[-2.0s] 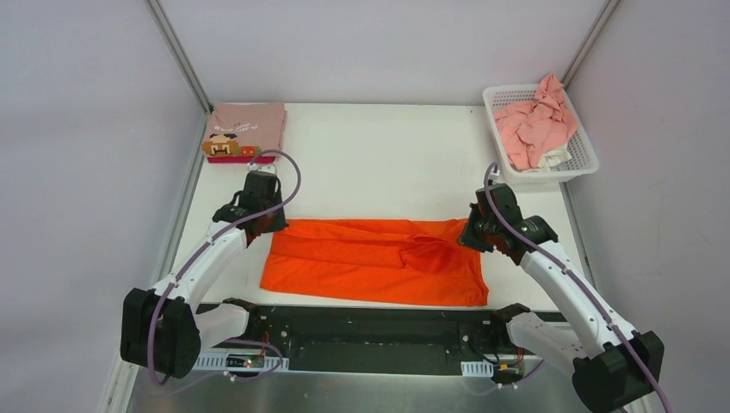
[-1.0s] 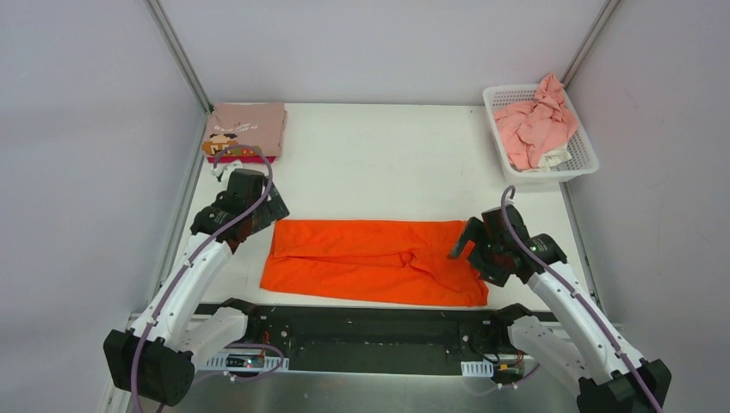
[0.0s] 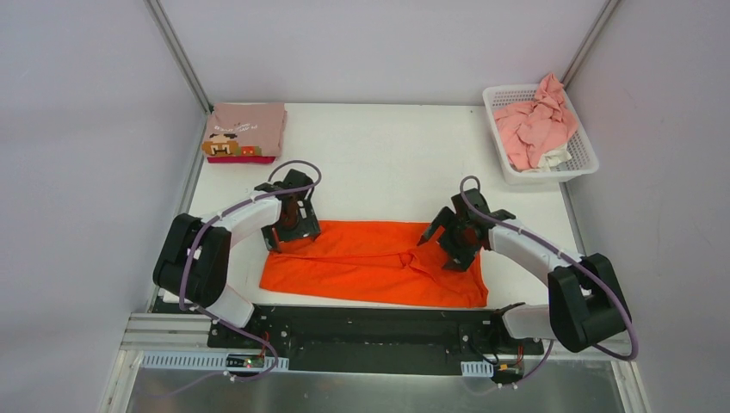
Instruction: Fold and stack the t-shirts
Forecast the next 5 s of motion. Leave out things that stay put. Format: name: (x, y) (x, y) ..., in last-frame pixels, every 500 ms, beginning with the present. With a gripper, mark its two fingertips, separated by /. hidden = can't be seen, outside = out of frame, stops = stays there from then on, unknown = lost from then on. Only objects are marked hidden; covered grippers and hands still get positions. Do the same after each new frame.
orange t-shirt: (376, 262) (376, 262) (379, 255) (373, 226) (368, 205) stops
robot's left gripper: (281, 248)/(310, 238) (292, 239)/(322, 229) (305, 252)/(335, 245) (324, 252)/(352, 241) (348, 251)/(375, 237) (373, 256)/(400, 243) (371, 248)/(399, 238) (332, 257)/(362, 251) (323, 280)/(347, 276) (333, 284)/(337, 283) (338, 283)/(338, 283)
robot's right gripper: (420, 244)/(444, 265) (432, 244)/(457, 266) (446, 253)/(470, 276) (427, 178)/(449, 198) (396, 137)/(415, 156) (374, 124)/(391, 141) (389, 96)/(413, 104) (414, 170)/(441, 185) (401, 267)/(428, 280) (402, 278)/(424, 289) (393, 282)/(408, 290)

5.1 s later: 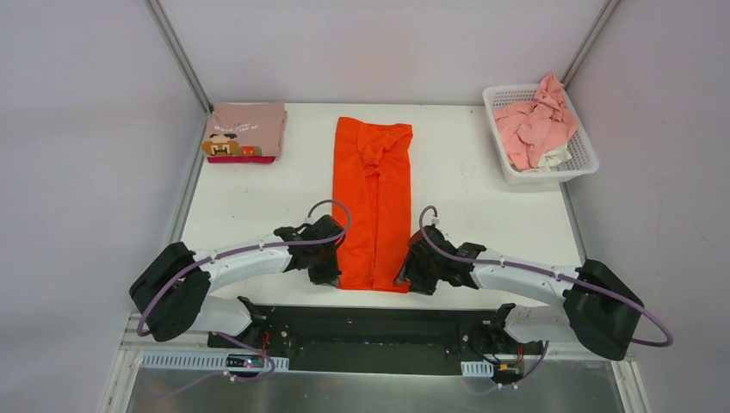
orange t-shirt: (372, 206) (372, 212) (372, 218) (373, 202) (373, 190) stops
robot's left gripper: (338, 283)/(338, 283) (335, 288)/(335, 288) (333, 291)/(333, 291) (340, 245)/(340, 245) (336, 205)/(336, 205) (341, 188)/(341, 188) (342, 188)/(342, 188) (339, 191)/(349, 188) (318, 190)/(346, 181) (303, 231)/(331, 220) (318, 235)/(332, 229)
robot's right gripper: (395, 281)/(408, 288) (405, 294)/(406, 294) (396, 298)/(396, 298) (395, 253)/(395, 253) (399, 209)/(399, 209) (401, 194)/(401, 194) (399, 193)/(399, 193) (396, 188)/(407, 195) (389, 182)/(415, 198) (394, 224)/(419, 241) (394, 227)/(417, 244)

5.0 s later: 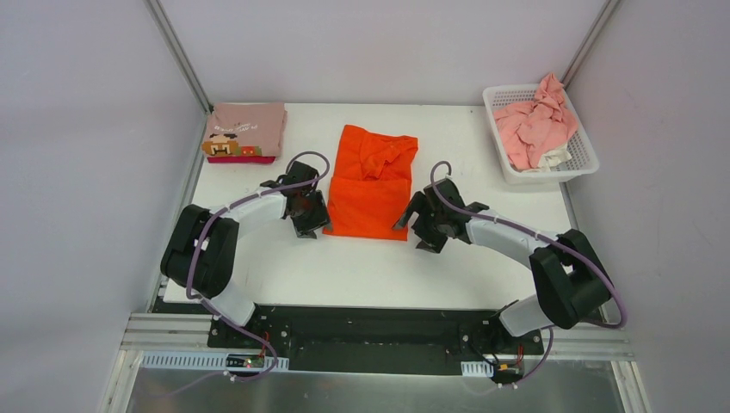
orange t-shirt: (372, 186) (372, 186) (371, 188) (369, 197) (369, 225) (368, 228) (369, 223) stops
robot's left gripper: (320, 234)/(331, 229) (331, 232)/(331, 232) (331, 231)/(331, 231) (323, 242)/(323, 242) (311, 250)/(311, 250) (316, 222)/(316, 222) (328, 191)/(328, 191) (340, 181)/(340, 181) (339, 184)/(343, 183) (333, 178)/(361, 169) (351, 190)/(377, 182)
robot's right gripper: (394, 227)/(417, 245) (397, 232)/(413, 245) (403, 237)/(405, 238) (398, 246)/(398, 246) (397, 279)/(397, 279) (405, 254)/(405, 254) (415, 225)/(415, 225) (420, 212)/(420, 212) (415, 208)/(418, 211) (404, 187)/(424, 211) (393, 188)/(412, 210)

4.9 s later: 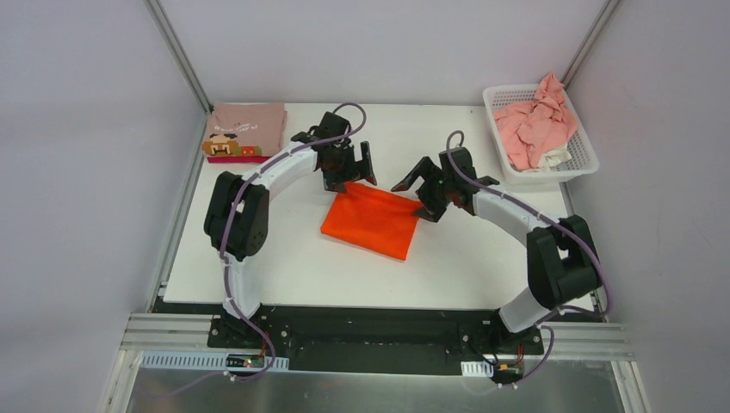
orange t-shirt: (372, 219) (373, 215) (374, 214) (378, 217) (379, 217) (379, 218) (379, 218) (380, 219) (376, 213) (333, 178) (290, 138)
robot's left gripper: (350, 190)/(377, 182) (346, 191)/(372, 182) (337, 190)/(363, 181) (338, 196)/(367, 190) (339, 226)/(368, 220) (331, 215)/(360, 211) (336, 205)/(363, 205) (341, 208)/(368, 212) (360, 211)/(360, 211) (307, 161)/(307, 161) (274, 119)/(274, 119)
robot's right gripper: (394, 189)/(413, 211) (396, 184)/(415, 206) (397, 182)/(416, 203) (392, 200)/(414, 219) (401, 199)/(423, 220) (412, 191)/(434, 212) (439, 207)/(462, 229) (442, 212)/(466, 232) stops

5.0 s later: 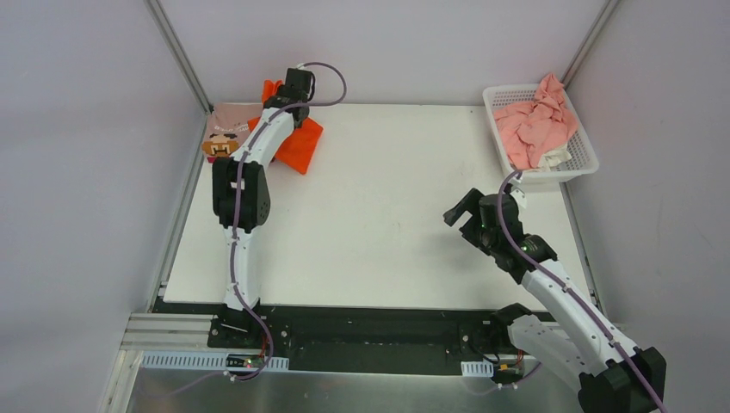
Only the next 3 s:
orange t-shirt: (286, 135) (270, 120) (263, 119) (253, 123) (247, 126) stops
robot's left gripper: (272, 116)/(272, 116) (259, 103)/(259, 103) (253, 90)/(253, 90) (236, 98)/(236, 98) (229, 107)/(232, 108) (209, 99)/(238, 111) (215, 116)/(250, 105)

